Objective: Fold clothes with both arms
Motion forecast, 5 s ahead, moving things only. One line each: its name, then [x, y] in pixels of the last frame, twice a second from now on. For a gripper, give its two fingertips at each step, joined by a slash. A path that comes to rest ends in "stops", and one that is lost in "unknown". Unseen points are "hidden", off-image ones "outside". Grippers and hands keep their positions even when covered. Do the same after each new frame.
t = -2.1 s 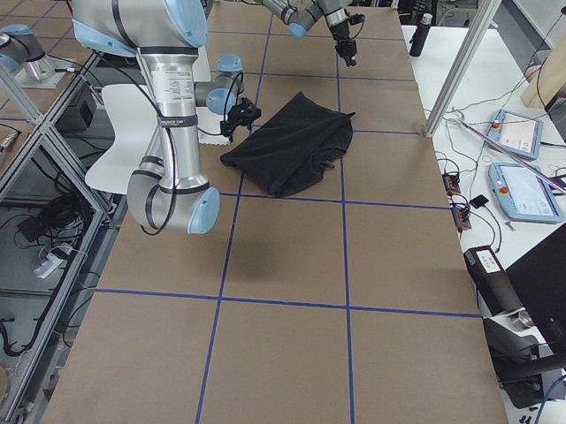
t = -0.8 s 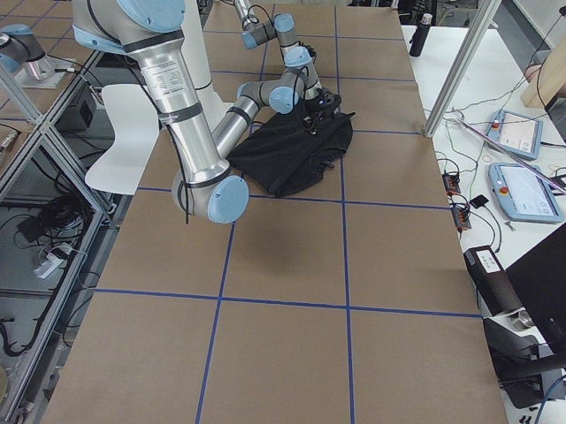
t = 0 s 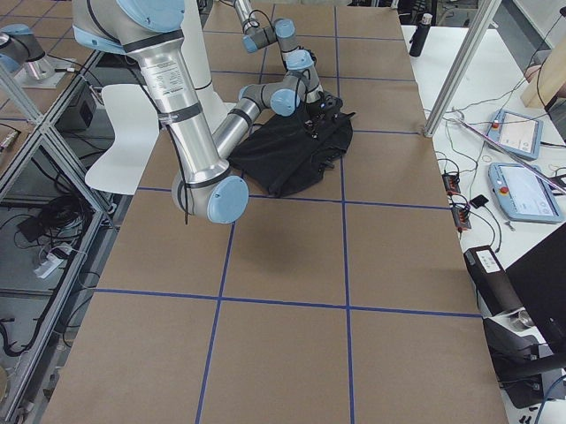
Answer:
black T-shirt: [294, 145] [294, 145] [312, 138] [333, 130] [340, 128] stops
robot's left gripper: [297, 94]/[302, 98] [302, 96]/[303, 96] [330, 87]/[330, 87] [377, 85]/[377, 85] [394, 90]/[394, 91] [380, 79]/[385, 83] [366, 66]/[368, 72] [361, 64]/[363, 70] stops
robot's right gripper: [334, 124]/[319, 140] [334, 126]/[319, 141] [335, 126]/[320, 142] [336, 126]/[320, 141] [337, 124]/[322, 140] [334, 120]/[322, 136] [310, 124]/[308, 135] [294, 123]/[297, 127] [280, 125]/[285, 127] [277, 127]/[283, 129] [276, 131]/[283, 133]

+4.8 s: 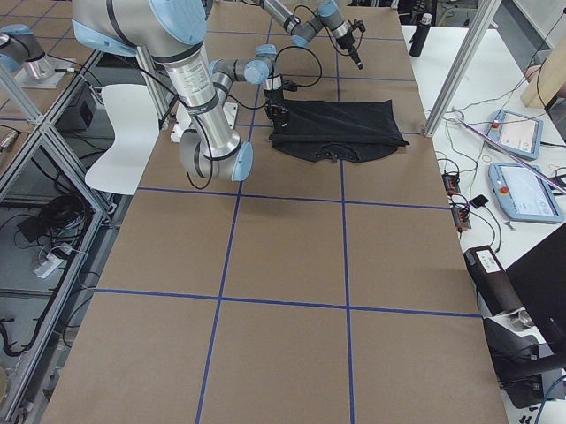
robot's right gripper: [276, 129]/[283, 132] [276, 133]/[282, 134] [275, 135]/[280, 136] [275, 136]/[278, 136] [280, 136]/[280, 136] [274, 145]/[274, 145] [273, 146]/[275, 148] [282, 135]/[282, 145] [287, 141]/[280, 152] [284, 144]/[275, 153] [284, 142]/[273, 151]

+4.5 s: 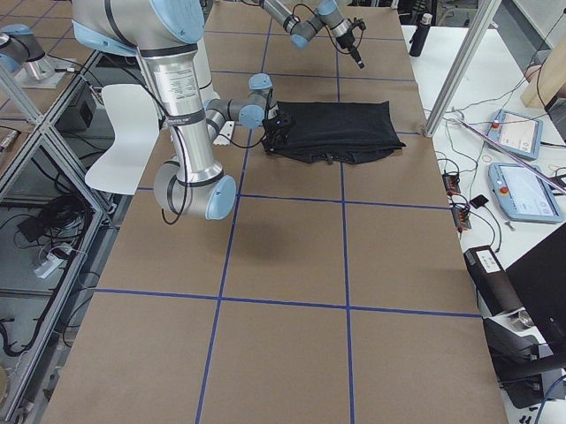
robot's left gripper: [359, 64]/[362, 69] [359, 64]/[362, 69] [359, 63]/[362, 68] [359, 62]/[362, 67] [359, 62]/[362, 67] [359, 62]/[362, 66] [359, 62]/[362, 66] [358, 62]/[362, 66] [346, 69]/[353, 68] [304, 82]/[313, 80] [277, 91]/[286, 91]
robot's right gripper: [284, 144]/[275, 153] [284, 142]/[273, 151] [283, 142]/[271, 151] [286, 141]/[273, 149] [288, 142]/[275, 151] [287, 144]/[277, 151] [283, 147]/[281, 148] [282, 144]/[281, 145] [280, 139]/[278, 140] stops

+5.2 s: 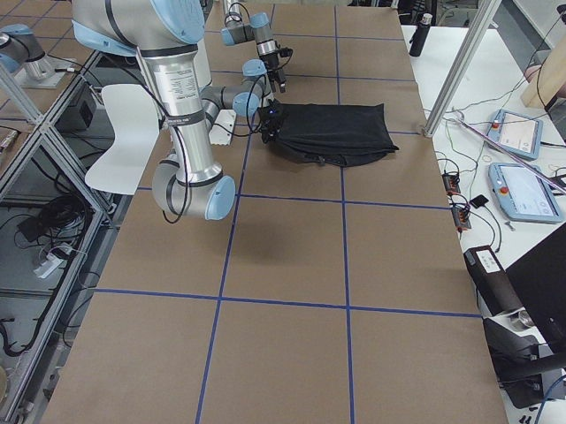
black T-shirt: [331, 133] [331, 133] [331, 133] [331, 133] [331, 133] [331, 133] [322, 131] [312, 129] [317, 130] [322, 130] [326, 131]
robot's left gripper: [274, 93]/[283, 93] [267, 99]/[275, 100] [264, 102]/[272, 104] [266, 103]/[271, 105] [266, 105]/[270, 106] [268, 104]/[269, 104] [266, 93]/[266, 93] [256, 76]/[257, 76] [272, 68]/[272, 68] [305, 72]/[306, 72] [320, 78]/[320, 78]
robot's right gripper: [276, 138]/[275, 139] [276, 138]/[275, 138] [276, 137]/[275, 138] [276, 137]/[275, 138] [276, 137]/[275, 138] [276, 137]/[275, 137] [274, 136]/[273, 137] [259, 122]/[258, 123] [276, 112]/[275, 113] [314, 115]/[313, 116] [333, 120]/[331, 121]

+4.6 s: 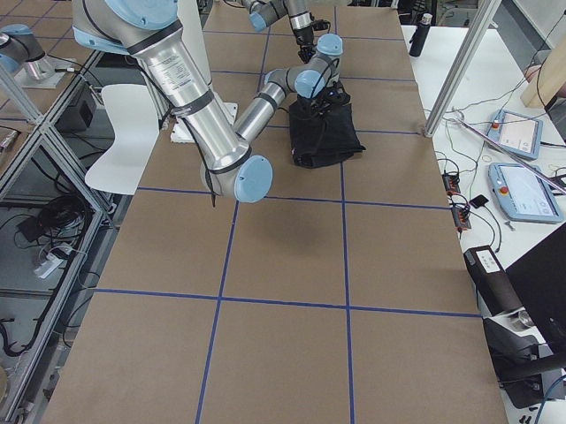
robot's left gripper: [311, 74]/[311, 74] [324, 79]/[324, 79] [354, 86]/[358, 86] [365, 81]/[376, 82] [361, 72]/[371, 73] [359, 57]/[367, 60] [357, 54]/[365, 57] [356, 54]/[363, 57] [356, 53]/[363, 55] [349, 47]/[353, 52] [337, 31]/[333, 39]
robot's right gripper: [321, 116]/[320, 117] [336, 123]/[335, 124] [354, 133]/[351, 134] [384, 121]/[370, 130] [373, 108]/[359, 120] [339, 107]/[336, 110] [327, 115]/[327, 115] [365, 122]/[365, 122] [384, 118]/[384, 118] [382, 139]/[382, 139] [379, 194]/[379, 194]

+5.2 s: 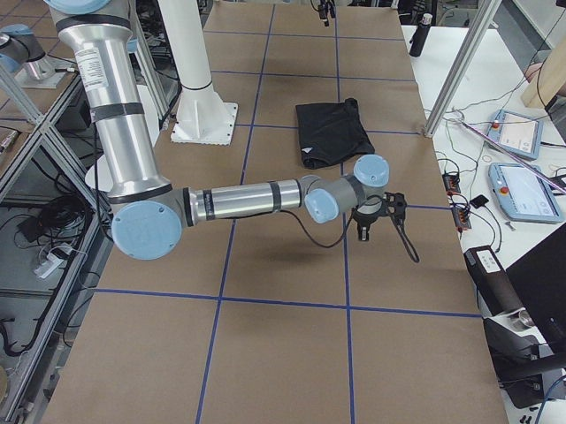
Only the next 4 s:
red bottle: hidden hidden hidden hidden hidden hidden [427, 9] [422, 15] [417, 20]
robot's left gripper: [333, 22]/[327, 29] [324, 5]/[316, 11] [320, 1]/[314, 6] outside/[313, 1] outside/[311, 0] stops
robot's right gripper: [365, 224]/[365, 228] [330, 257]/[335, 281] [318, 248]/[322, 276] [313, 247]/[316, 275] [312, 248]/[315, 277] [307, 252]/[309, 281] stops

